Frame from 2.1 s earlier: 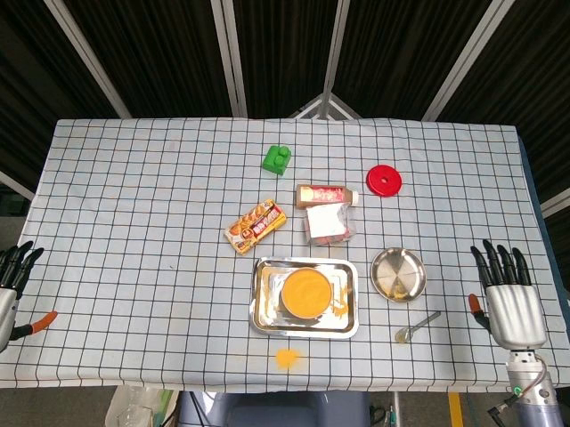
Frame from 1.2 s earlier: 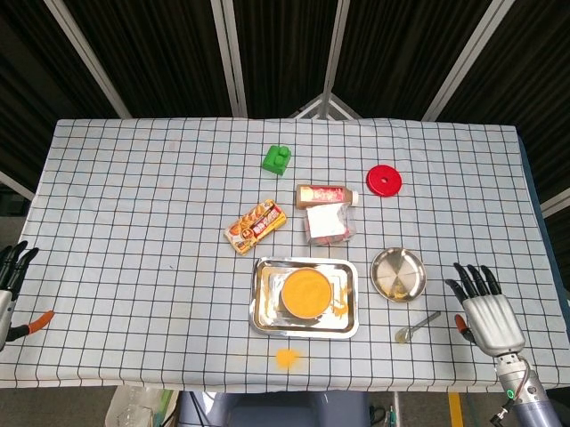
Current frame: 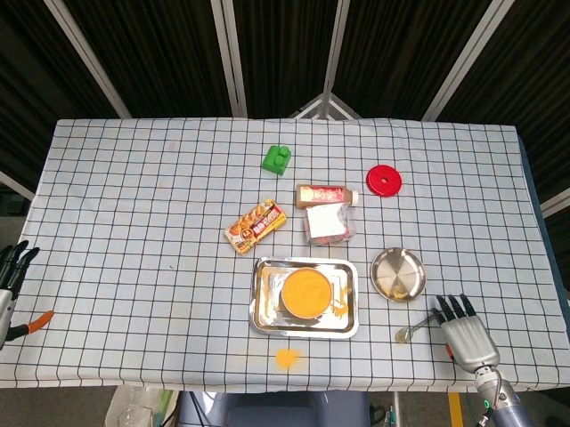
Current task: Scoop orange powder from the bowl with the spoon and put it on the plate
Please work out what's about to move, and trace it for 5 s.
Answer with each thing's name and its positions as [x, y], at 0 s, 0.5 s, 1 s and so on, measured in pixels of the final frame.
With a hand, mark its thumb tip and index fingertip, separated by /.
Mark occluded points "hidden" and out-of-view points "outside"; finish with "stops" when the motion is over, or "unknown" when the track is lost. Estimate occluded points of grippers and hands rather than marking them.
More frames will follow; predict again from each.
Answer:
clear plastic spoon: [416, 327] [416, 327] [419, 332] [421, 339] [421, 339] [421, 339] [422, 340] [422, 340] [420, 336] [418, 330] [418, 323]
right robot hand: [448, 344]/[433, 310] [448, 347]/[433, 315] [447, 345]/[433, 317] [446, 343]/[435, 320] [437, 342]/[425, 318] [435, 336]/[427, 315] [435, 336]/[427, 317] [434, 338]/[427, 319] [433, 338]/[427, 320] [433, 335]/[427, 318] [433, 328]/[429, 311]

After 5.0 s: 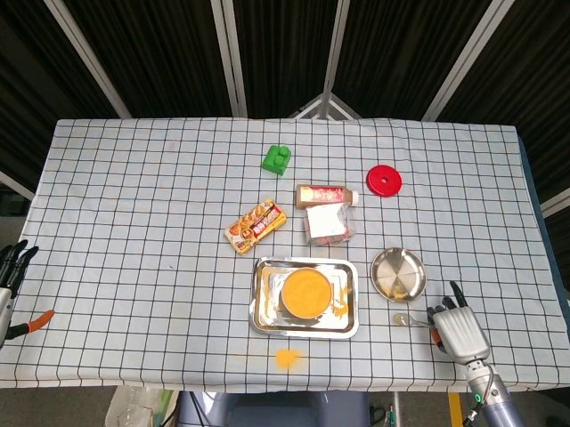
clear plastic spoon: [418, 323] [411, 310] [372, 298] [336, 296] [325, 294] stops
right robot hand: [433, 328]/[429, 311] [426, 318]/[424, 302] [389, 303]/[384, 286] [351, 300]/[345, 283] [338, 298]/[333, 281] [337, 299]/[332, 280] [338, 299]/[333, 280] [338, 297]/[332, 275] [339, 298]/[333, 275] [343, 301]/[338, 279] [351, 305]/[346, 284]

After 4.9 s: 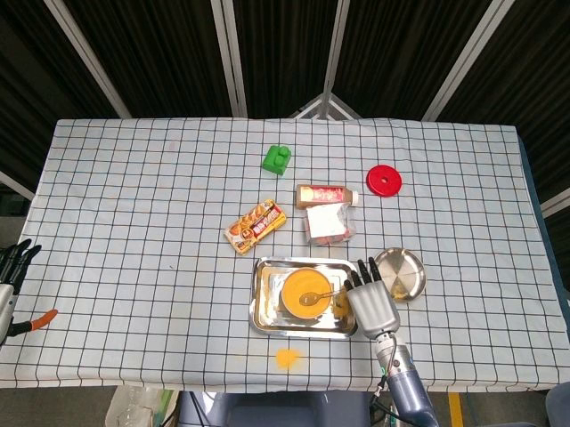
clear plastic spoon: [323, 295] [323, 300] [323, 300] [323, 300] [323, 300] [323, 300] [323, 302] [323, 305] [323, 309] [323, 307] [324, 297]
right robot hand: [351, 303]/[346, 282] [349, 311]/[345, 294] [346, 310]/[340, 287] [341, 309]/[335, 290] [337, 309]/[332, 292] [337, 308]/[333, 291] [337, 308]/[333, 292] [338, 309]/[334, 294] [338, 308]/[335, 295] [338, 306]/[334, 294] [340, 298]/[337, 285]

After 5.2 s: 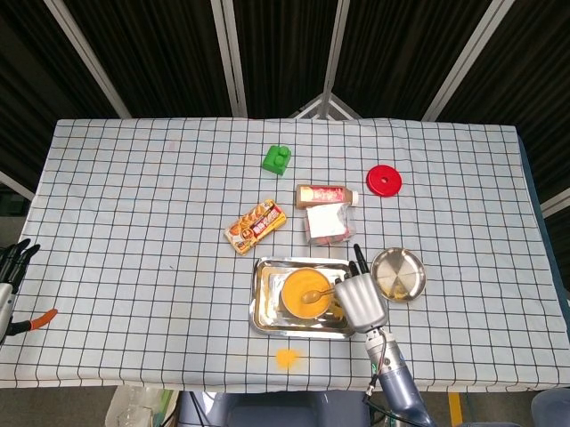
clear plastic spoon: [324, 293] [328, 302] [331, 295] [340, 286] [338, 290] [325, 296] [329, 286] [331, 286] [329, 287] [319, 293] [322, 289]
right robot hand: [341, 295]/[338, 281] [339, 300]/[336, 288] [342, 294]/[338, 283] [351, 285]/[346, 273] [347, 287]/[341, 278] [339, 292]/[335, 283] [350, 283]/[361, 273] [352, 281]/[361, 271] [348, 283]/[357, 273] [340, 287]/[347, 278] [344, 283]/[350, 273]

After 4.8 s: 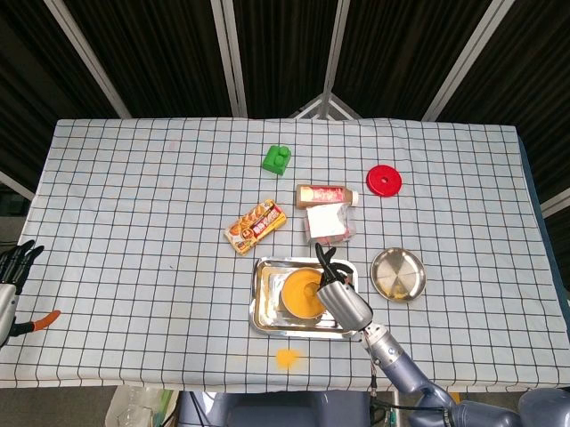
clear plastic spoon: [324, 287] [319, 293] [320, 297] [327, 293] [322, 296] [323, 299] [332, 288] [333, 288] [337, 285] [328, 292] [326, 290]
right robot hand: [346, 281]/[353, 272] [341, 286]/[346, 275] [341, 289]/[346, 280] [347, 287]/[353, 278] [344, 287]/[350, 279] [345, 290]/[351, 281] [354, 282]/[361, 273] [355, 282]/[362, 273] [359, 278]/[366, 269] [349, 285]/[356, 276] [346, 282]/[353, 273]

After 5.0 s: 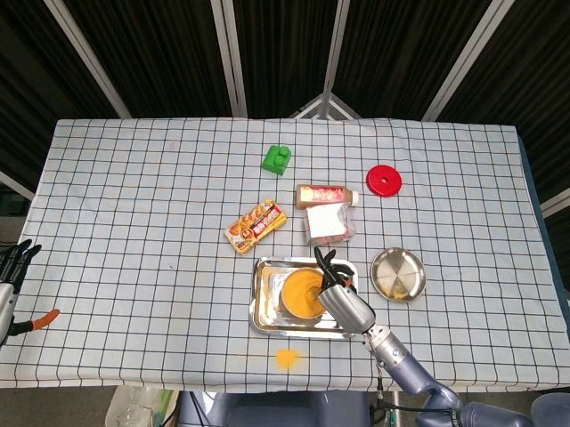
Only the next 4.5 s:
clear plastic spoon: [326, 290] [327, 290] [327, 289] [357, 264] [407, 266] [416, 272] stops
right robot hand: [346, 282]/[353, 273] [342, 280]/[353, 271] [344, 279]/[354, 270] [370, 265]/[366, 252] [421, 268]/[418, 255] [427, 275]/[424, 263] [431, 275]/[426, 251] [440, 272]/[433, 239] [459, 277]/[449, 243] [471, 286]/[455, 252]

